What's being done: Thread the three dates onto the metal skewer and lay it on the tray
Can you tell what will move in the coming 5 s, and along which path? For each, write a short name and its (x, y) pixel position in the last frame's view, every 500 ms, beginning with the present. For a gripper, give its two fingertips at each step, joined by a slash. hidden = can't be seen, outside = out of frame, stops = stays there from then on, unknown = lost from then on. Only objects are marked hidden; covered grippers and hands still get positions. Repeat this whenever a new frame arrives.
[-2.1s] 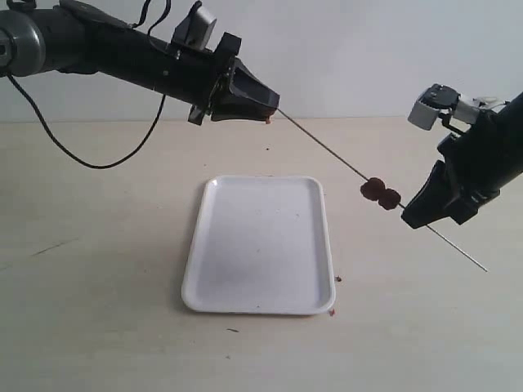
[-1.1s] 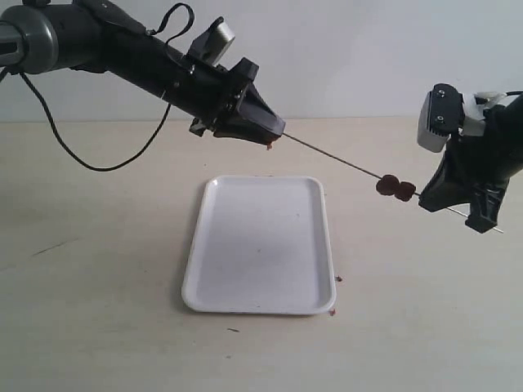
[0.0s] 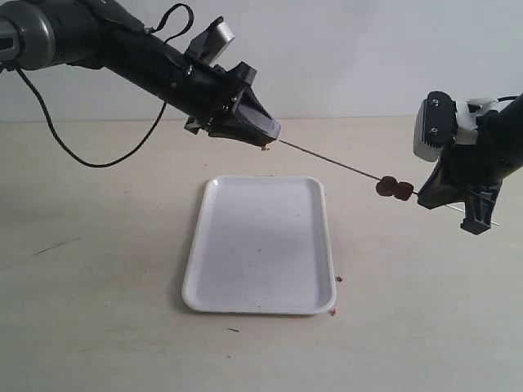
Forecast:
thin metal skewer: (389, 182) (381, 178) (378, 175) (373, 171) (366, 169) (362, 168) (345, 152) (332, 140) (332, 139) (332, 139) (333, 143)
dark brown date: (403, 191) (397, 187) (395, 184) (390, 179) (384, 179) (380, 179) (357, 159) (340, 145) (339, 146) stops
reddish-brown date: (387, 186) (380, 182) (379, 180) (374, 175) (368, 174) (365, 173) (342, 153) (325, 138) (324, 139) (324, 141) (324, 144)
red date with torn skin: (266, 137) (270, 133) (270, 133) (283, 138) (302, 145) (308, 146) (286, 122) (269, 104) (268, 104) (267, 106) (266, 110)
robot's left gripper: (268, 143)/(280, 136) (272, 139)/(284, 131) (272, 139)/(284, 132) (289, 147)/(301, 140) (308, 154)/(321, 148) (308, 159)/(336, 147) (279, 128)/(308, 115) (267, 103)/(294, 88) (268, 103)/(295, 86) (263, 116)/(295, 87) (263, 116)/(291, 93)
robot's right gripper: (422, 204)/(422, 203) (413, 201)/(413, 200) (411, 201)/(411, 199) (405, 189)/(405, 188) (398, 193)/(398, 192) (392, 193)/(392, 191) (377, 174)/(378, 173) (357, 168)/(359, 166) (360, 166)/(361, 164) stops

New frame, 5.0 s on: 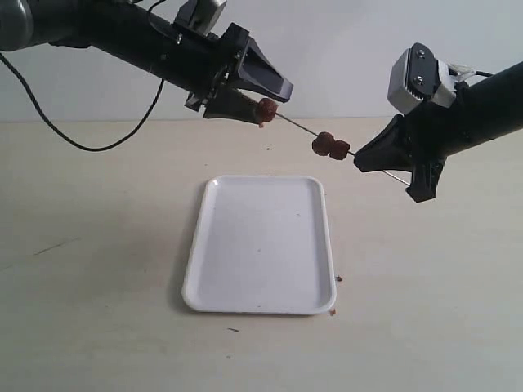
thin metal skewer: (333, 143) (337, 146) (355, 154) (355, 139) (331, 155) (272, 216) (277, 241) (261, 252) (263, 255) (265, 259) (265, 263)
dark brown date: (339, 149) (345, 153) (369, 163) (366, 148) (332, 160) (271, 214) (277, 240) (260, 252) (262, 254) (264, 257) (263, 260)
reddish-brown date: (324, 144) (328, 148) (353, 159) (351, 142) (324, 148) (269, 201) (282, 223) hidden hidden hidden hidden
red date with torn skin: (266, 110) (270, 116) (286, 130) (294, 102) (295, 95) (258, 150) (278, 180) (257, 193) (253, 196) (247, 200) (242, 203)
robot's left gripper: (263, 116)/(291, 93) (269, 112)/(283, 99) (248, 105)/(268, 85) (221, 94)/(235, 80) (207, 100)/(207, 99) (152, 135)/(152, 135) (131, 117)/(132, 117) (138, 117)/(139, 117) (145, 121)/(145, 121) (201, 116)/(201, 116) (209, 114)/(209, 114)
robot's right gripper: (362, 168)/(362, 167) (361, 168)/(361, 167) (389, 177)/(389, 175) (381, 164)/(382, 162) (341, 173)/(342, 173) (260, 234)/(261, 235) (269, 265)/(270, 266) (246, 267)/(249, 269) (237, 266)/(265, 273) (242, 260)/(271, 264) (237, 267)/(270, 273)

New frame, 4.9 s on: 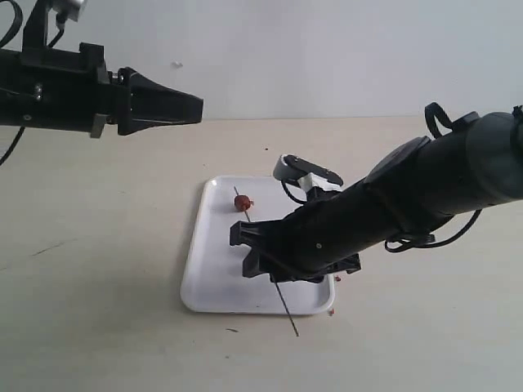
thin metal skewer: (266, 261) (257, 271) stops
dark brown date: (265, 259) (256, 265) stops
robot's left gripper: (207, 113)/(207, 113) (210, 114)/(211, 114) (222, 131)/(222, 131) (221, 137)/(222, 137) (77, 125)/(78, 125) outside outside outside outside outside outside
robot's right gripper: (235, 270)/(263, 276) (224, 294)/(262, 297) (267, 225)/(303, 221) (336, 207)/(348, 204) (362, 169)/(363, 168) (396, 203)/(397, 203) (429, 203)/(430, 202) outside outside outside outside

